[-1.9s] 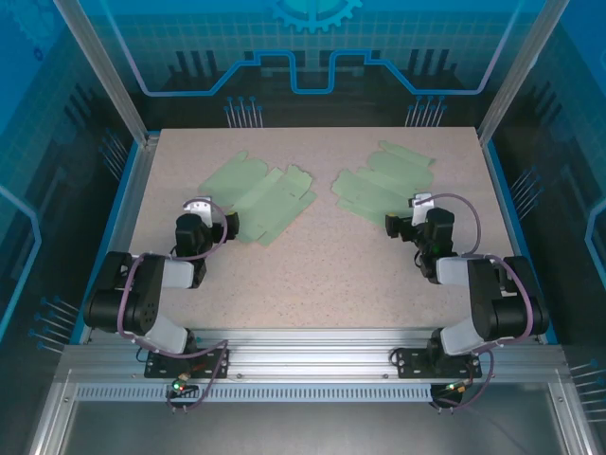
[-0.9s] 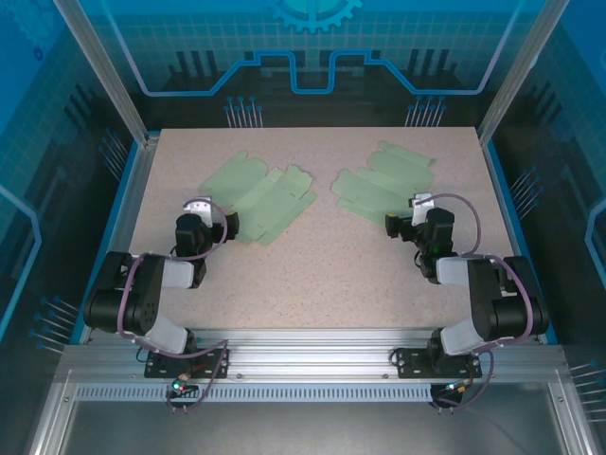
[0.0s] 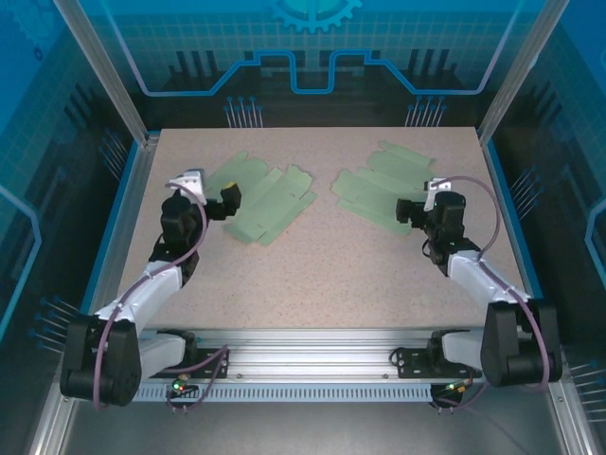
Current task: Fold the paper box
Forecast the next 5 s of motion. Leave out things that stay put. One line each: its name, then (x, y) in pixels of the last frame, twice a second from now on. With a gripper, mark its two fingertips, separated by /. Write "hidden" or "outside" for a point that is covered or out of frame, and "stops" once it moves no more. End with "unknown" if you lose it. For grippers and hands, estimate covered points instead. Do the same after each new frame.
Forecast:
green paper box blank: (385, 188) (385, 188) (381, 188) (377, 189) (363, 185) (361, 184) (363, 188) (368, 200) (362, 202) (346, 204) (335, 212)
robot's left gripper: (200, 184)/(232, 183) (251, 188)/(277, 186) (261, 181)/(285, 176) (269, 187)/(293, 182) (281, 204)/(301, 191) (317, 235)/(330, 215) (339, 226)/(346, 210) (347, 213)/(348, 211) (342, 195)/(344, 195) (316, 197)/(316, 198) (312, 196)/(313, 197)
robot's right gripper: (405, 201)/(439, 202) (419, 209)/(448, 224) (409, 206)/(425, 216) (412, 216)/(414, 217) (386, 205)/(387, 205) (382, 205)/(382, 205) (380, 213)/(381, 214) (389, 223)/(394, 226) (388, 216)/(417, 223) (358, 185)/(384, 171) (356, 176)/(374, 159)

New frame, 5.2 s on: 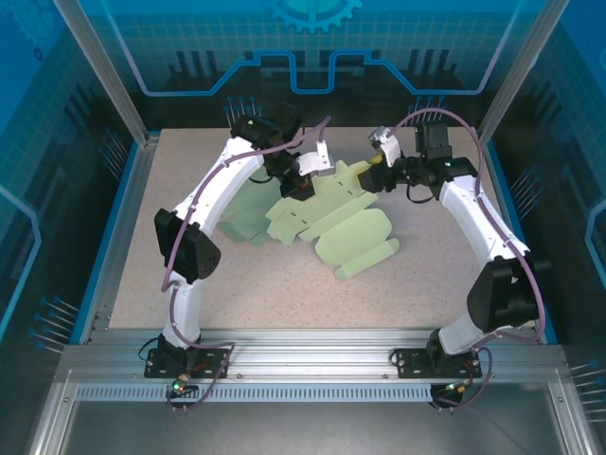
green paper box blank: (332, 216) (328, 227) (337, 226) (341, 228) (342, 230) (344, 228) (346, 224) stops
robot's left gripper: (312, 196)/(313, 197) (311, 191)/(312, 193) (320, 188)/(320, 189) (345, 187)/(345, 188) stops
robot's right gripper: (356, 177)/(364, 168) (359, 189)/(359, 189) (362, 194)/(369, 191) (392, 197)/(412, 198) (388, 191)/(405, 198) (367, 175)/(381, 181) (354, 183)/(365, 189) (357, 185)/(367, 191) (382, 222)/(394, 229) (375, 226)/(385, 234) (370, 213)/(379, 219)

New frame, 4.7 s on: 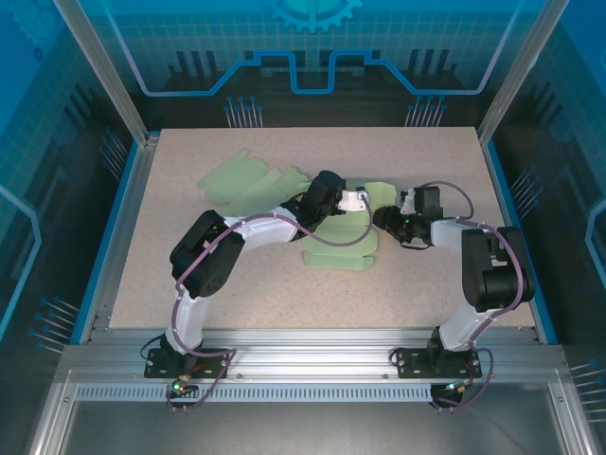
green paper box blank: (343, 222) (343, 221) (342, 219) (342, 217) (342, 215) (340, 213) (339, 212) (337, 212) stops
robot's right gripper: (373, 220)/(383, 227) (369, 212)/(377, 217) (359, 214)/(364, 216) (361, 210)/(368, 213) (406, 199)/(414, 206) (394, 188)/(400, 194) (380, 204)/(386, 209) (373, 210)/(380, 215) (365, 211)/(374, 215) stops

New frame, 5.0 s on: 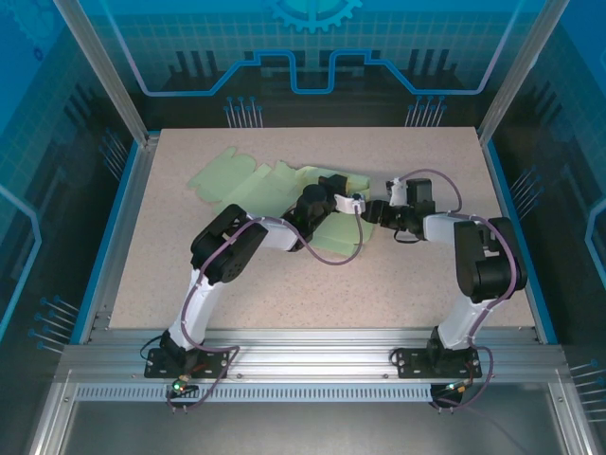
green paper box blank: (335, 209) (334, 208) (333, 207) (331, 206) (334, 211) (341, 215) stops
robot's left gripper: (346, 178)/(346, 178) (347, 182)/(347, 182) (344, 181)/(344, 181) (342, 181)/(342, 181) (345, 186)/(345, 186) (346, 178)/(351, 200) (322, 125)/(351, 152) (292, 160)/(322, 166) (293, 177)/(321, 182) (291, 185)/(319, 190) (292, 190)/(319, 188)
robot's right gripper: (361, 211)/(373, 215) (358, 207)/(371, 208) (360, 205)/(372, 205) (357, 205)/(370, 204) (357, 206)/(366, 205) (370, 203)/(372, 203) (374, 198)/(376, 198) (376, 196)/(378, 196) (375, 200)/(377, 200) stops

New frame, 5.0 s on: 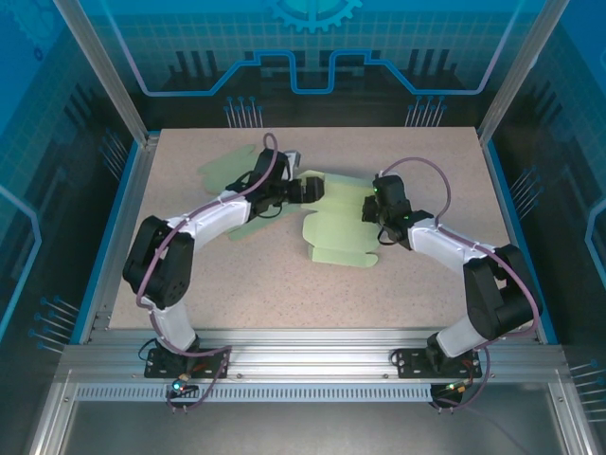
green paper box blank: (341, 218) (339, 220) (338, 222) (338, 223) (337, 225) (337, 225) (338, 224) (338, 226) (337, 228) (333, 227) (330, 227)
robot's left gripper: (293, 189)/(319, 188) (290, 217)/(308, 210) (306, 210)/(320, 204) (316, 208)/(327, 205) (312, 211)/(326, 211) (276, 192)/(294, 194) (268, 194)/(286, 192) (294, 197)/(307, 197) (306, 210)/(316, 212) (310, 205)/(319, 209) (307, 198)/(319, 205)
robot's right gripper: (372, 203)/(374, 203) (371, 205)/(372, 205) (370, 205)/(372, 206) (368, 206)/(370, 206) (368, 206)/(369, 207) (368, 209)/(370, 209) (368, 207)/(370, 207) (366, 212)/(368, 213) (365, 211)/(367, 211) stops

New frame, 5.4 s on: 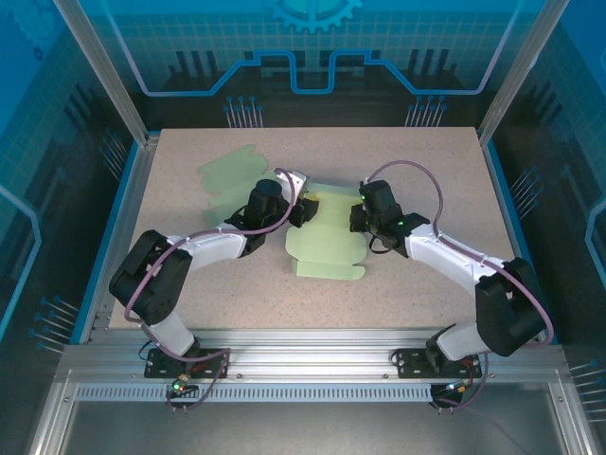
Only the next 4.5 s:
green paper box blank: (328, 230) (327, 232) (321, 233) (315, 233) (309, 233) (310, 239) (311, 244) (311, 245) (315, 243) (315, 242)
robot's left gripper: (303, 192)/(315, 200) (307, 196)/(312, 199) (292, 189)/(296, 190) (280, 186)/(286, 187) (277, 194)/(292, 195) (278, 211)/(295, 212) (278, 224)/(294, 226) (283, 227)/(287, 227) stops
robot's right gripper: (358, 212)/(359, 212) (358, 215)/(360, 215) (350, 213)/(352, 213) (340, 210)/(341, 210) (340, 216)/(342, 216) (343, 226)/(345, 226) (342, 228)/(344, 228) (340, 228)/(342, 228) (341, 221)/(343, 220) (340, 217)/(342, 217)

